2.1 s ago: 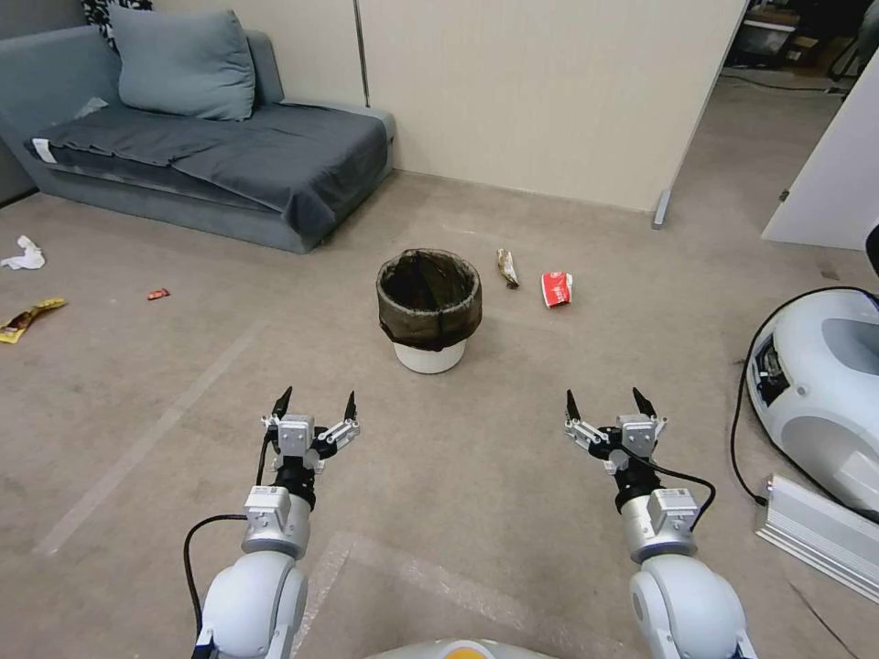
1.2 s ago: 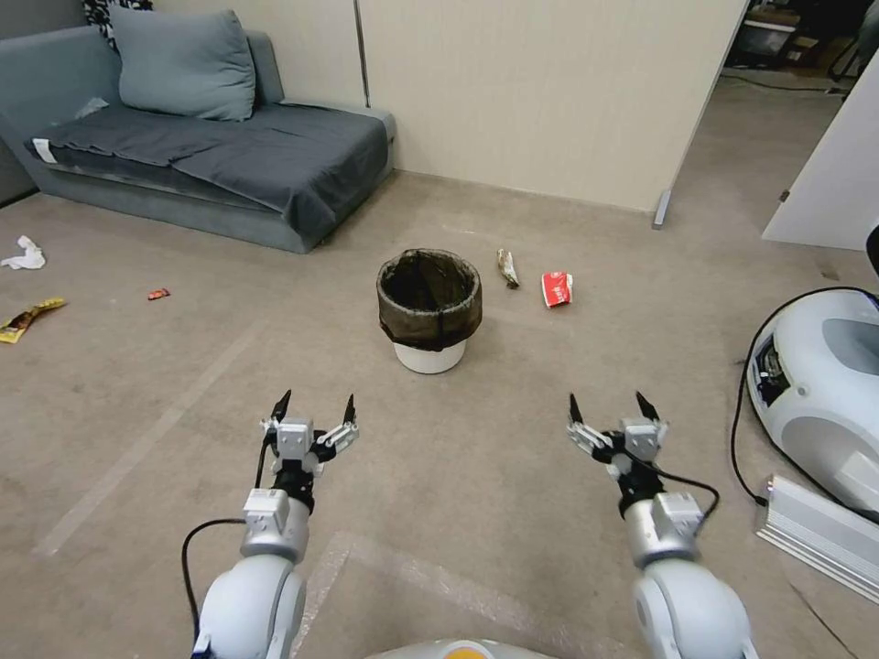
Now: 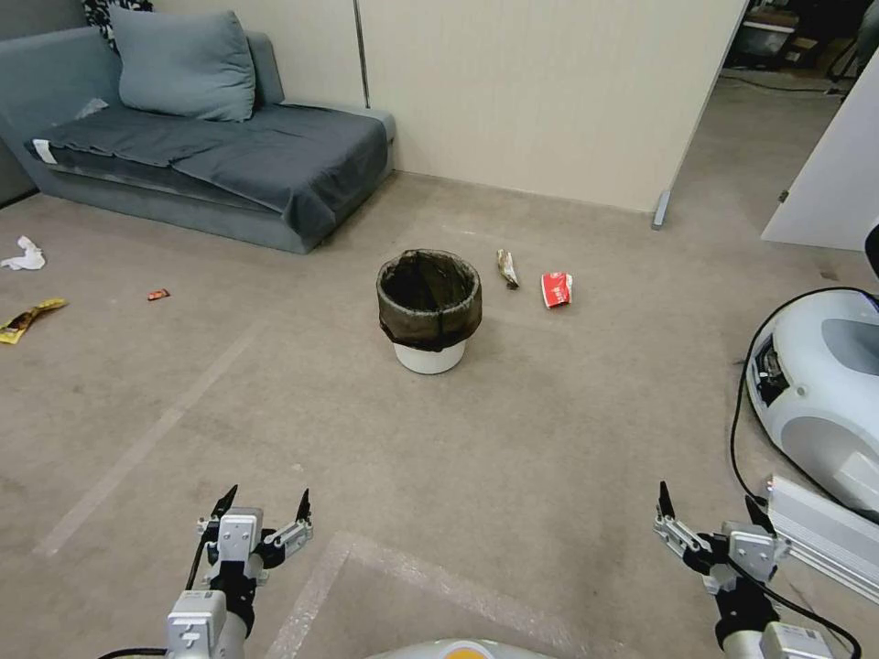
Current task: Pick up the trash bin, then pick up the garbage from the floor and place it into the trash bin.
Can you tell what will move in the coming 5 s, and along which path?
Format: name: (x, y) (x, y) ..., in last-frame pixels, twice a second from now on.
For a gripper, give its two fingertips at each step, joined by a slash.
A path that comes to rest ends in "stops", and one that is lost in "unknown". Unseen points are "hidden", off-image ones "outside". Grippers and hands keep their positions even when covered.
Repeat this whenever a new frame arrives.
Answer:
white trash bin with black liner: (430, 310) (430, 312) (430, 313) (429, 321) (428, 337) (426, 357) (424, 383) (423, 405) (422, 421) stops
crushed red paper cup: (556, 288) (557, 290) (557, 291) (559, 297) (562, 310) (567, 325) (572, 344) (577, 361) (581, 373) stops
gold and brown snack wrapper: (507, 268) (507, 269) (508, 270) (509, 275) (511, 287) (513, 300) (515, 317) (517, 331) (519, 343) stops
robot's left gripper: (234, 489)/(306, 491) (236, 471)/(308, 473) (231, 448)/(305, 451) (233, 450)/(307, 453) (233, 450)/(307, 453) (234, 451)/(307, 453) (234, 451)/(308, 454) (236, 452)/(310, 455) (249, 441)/(320, 447) (278, 402)/(342, 413) (309, 394)/(368, 404)
robot's right gripper: (747, 499)/(664, 485) (731, 476)/(650, 465) (729, 450)/(647, 440) (732, 453)/(650, 443) (732, 455)/(650, 445) (731, 457)/(649, 446) (731, 457)/(649, 446) (731, 458)/(649, 447) (730, 462)/(648, 452) (713, 465)/(636, 456) (705, 463)/(630, 458)

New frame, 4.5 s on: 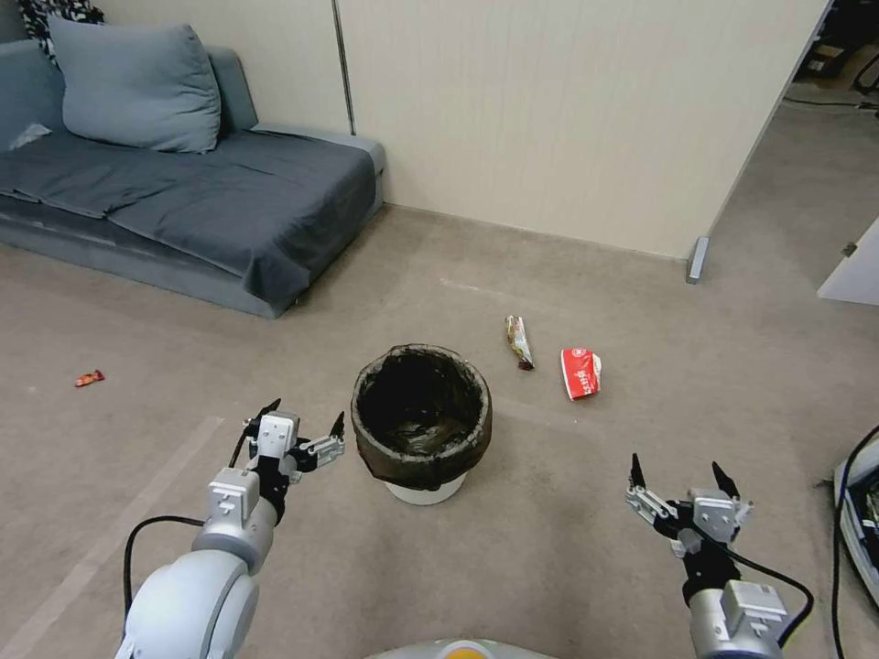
white trash bin with black liner: (422, 421) (422, 421) (422, 421) (422, 421) (422, 421) (419, 421) (416, 420) (417, 422) (413, 416) (402, 418) (396, 422)
robot's left gripper: (278, 402)/(342, 413) (309, 394)/(368, 404) (330, 373)/(385, 383) (327, 363)/(380, 367) (333, 378)/(383, 381) (341, 388)/(390, 392) (341, 393)/(386, 396) (351, 394)/(370, 395) (355, 393)/(360, 393) (336, 372)/(337, 372) (320, 370)/(322, 370)
robot's right gripper: (713, 465)/(636, 456) (705, 463)/(630, 458) (721, 474)/(644, 466) (729, 484)/(650, 474) (727, 486)/(649, 475) (726, 488)/(648, 476) (733, 490)/(653, 476) (734, 491)/(654, 477) (731, 490)/(652, 476) (758, 475)/(674, 458) (763, 466)/(677, 451)

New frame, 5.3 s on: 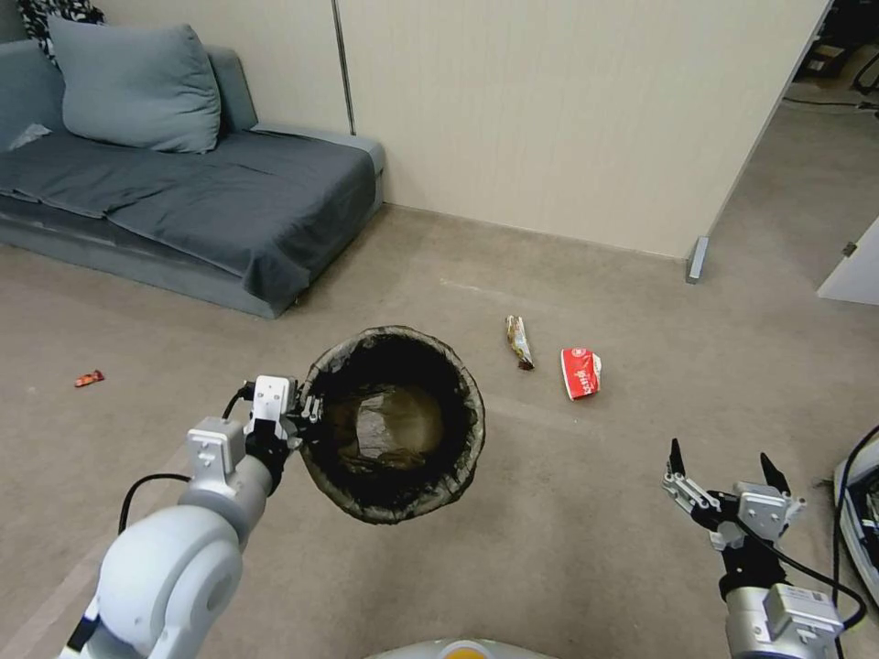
white trash bin with black liner: (391, 424) (395, 433) (399, 443) (402, 447) (403, 447) (401, 448) (397, 448) (393, 449) (393, 448) (396, 451) (400, 452)
crushed red paper cup: (581, 373) (585, 388) (589, 402) (596, 423) (605, 449) (611, 465) (615, 478) (619, 491) stops
gold and brown snack wrapper: (519, 343) (521, 355) (524, 367) (528, 385) (533, 407) (536, 421) (539, 432) (541, 443) stops
robot's left gripper: (320, 377)/(321, 378) (323, 398)/(325, 398) (325, 397)/(326, 397) (326, 397)/(327, 398) (329, 398)/(330, 398) (329, 399)/(330, 399) (322, 397)/(324, 398) (317, 397)/(318, 397) (318, 395)/(319, 395) (322, 396)/(324, 397) (326, 397)/(327, 397)
robot's right gripper: (762, 456)/(676, 442) (756, 453)/(671, 439) (753, 452)/(669, 439) (752, 454)/(668, 441) (752, 456)/(668, 442) (750, 459)/(666, 445) (717, 466)/(644, 453) (674, 467)/(617, 453) (670, 485)/(617, 468) (664, 500)/(612, 483) (658, 501)/(609, 485)

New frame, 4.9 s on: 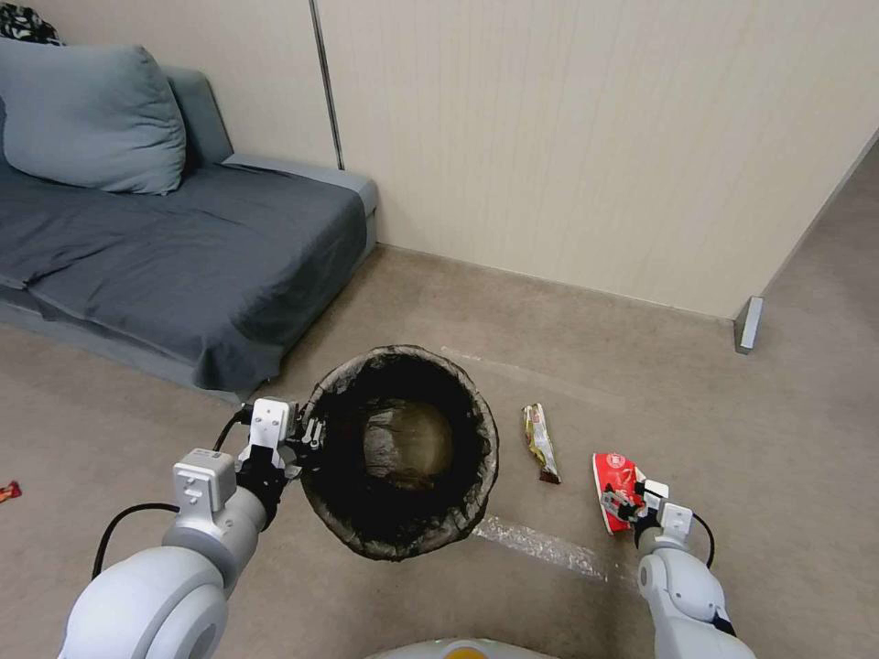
white trash bin with black liner: (400, 452) (402, 454) (404, 456) (406, 462) (408, 466) (405, 469) (402, 470) (402, 468) (400, 466) stops
crushed red paper cup: (619, 491) (626, 491) (635, 492) (671, 413) (609, 334) (497, 369) (414, 423) (401, 459) (400, 471) (385, 463) (389, 459)
robot's left gripper: (324, 397)/(326, 397) (327, 397)/(328, 397) (331, 400)/(332, 400) (334, 403)/(335, 404) (335, 408)/(336, 408) (335, 411)/(336, 411) (332, 410)/(333, 410) (332, 409)/(333, 409) (331, 407)/(332, 408) stops
robot's right gripper: (660, 501)/(609, 484) (646, 496)/(619, 488) (640, 493)/(639, 493) (678, 426)/(677, 426) (640, 328)/(640, 328) (484, 359)/(483, 359) (417, 424)/(417, 424) (411, 421)/(392, 440) (430, 380)/(381, 426) (557, 258)/(493, 289) (598, 315)/(540, 328)

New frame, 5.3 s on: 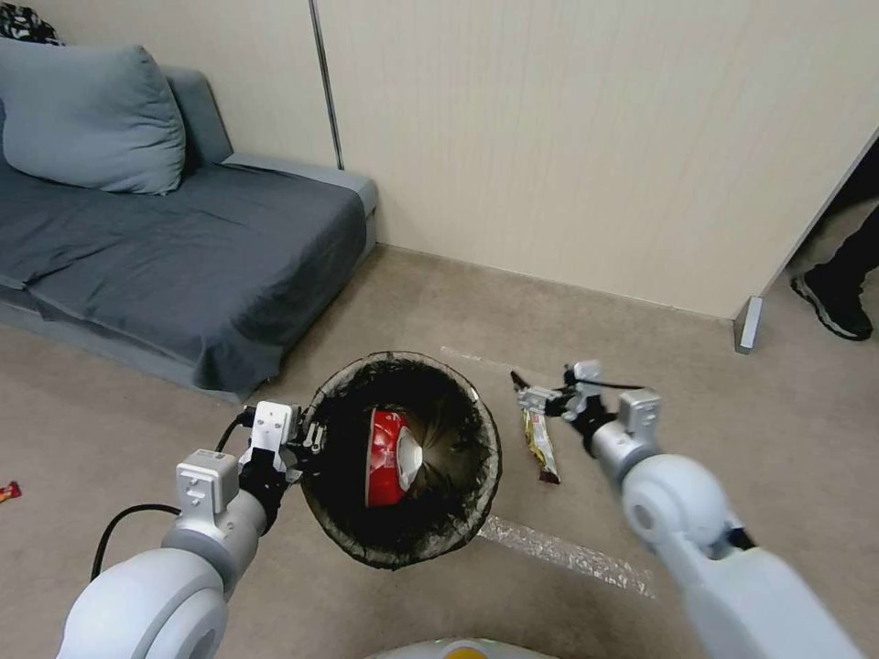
white trash bin with black liner: (401, 460) (401, 462) (401, 464) (402, 466) (402, 469) (402, 471) (402, 473) stops
crushed red paper cup: (391, 457) (391, 458) (391, 461) (393, 464) (393, 466) (393, 469) (393, 472) stops
gold and brown snack wrapper: (541, 443) (541, 443) (541, 443) (541, 443) (541, 443) (543, 443) (545, 442) (548, 430) (554, 378) (530, 351) (461, 361)
robot's left gripper: (325, 401)/(327, 401) (325, 403)/(326, 403) (325, 404)/(327, 404) (326, 405)/(327, 406) (327, 408)/(329, 408) (328, 410)/(330, 410) (328, 413)/(329, 413) (326, 416)/(327, 416) stops
robot's right gripper: (568, 362)/(515, 370) (548, 409)/(500, 407) (557, 433)/(510, 429) (564, 443)/(518, 439) (569, 451)/(525, 445) (571, 458)/(527, 452) (556, 461)/(536, 458) (546, 461)/(546, 461) (544, 438)/(544, 438) (560, 340)/(559, 340) (484, 342)/(484, 342)

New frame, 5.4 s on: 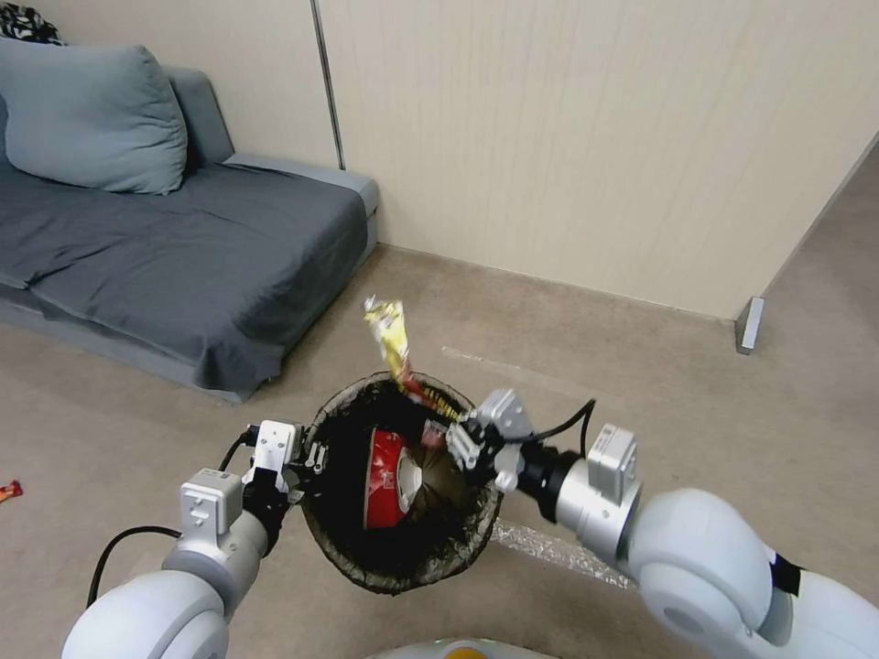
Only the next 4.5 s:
white trash bin with black liner: (401, 482) (401, 482) (406, 479) (404, 479) (399, 480) (393, 482) (378, 481) (382, 483) (388, 482) (389, 485)
crushed red paper cup: (390, 479) (393, 478) (395, 476) (393, 477) (390, 480) (386, 483) (371, 483) (375, 486) stops
gold and brown snack wrapper: (405, 369) (391, 410) (400, 462) (402, 489) (398, 498) (394, 507) (379, 504) (385, 507) (392, 507) (393, 509)
robot's left gripper: (327, 420)/(329, 421) (331, 420)/(332, 420) (332, 417)/(333, 417) (332, 418)/(334, 419) (334, 415)/(335, 415) (318, 426)/(319, 426) (296, 425)/(297, 426) (303, 429)/(304, 430) (307, 430)/(309, 430) (309, 434)/(310, 434)
robot's right gripper: (422, 408)/(421, 409) (411, 449)/(411, 449) (414, 448)/(393, 471) (437, 425)/(385, 480) (476, 362)/(416, 413) (568, 307)/(495, 334) (685, 369)/(602, 378) (691, 426)/(608, 429) (693, 440)/(609, 438) (696, 444)/(612, 439)

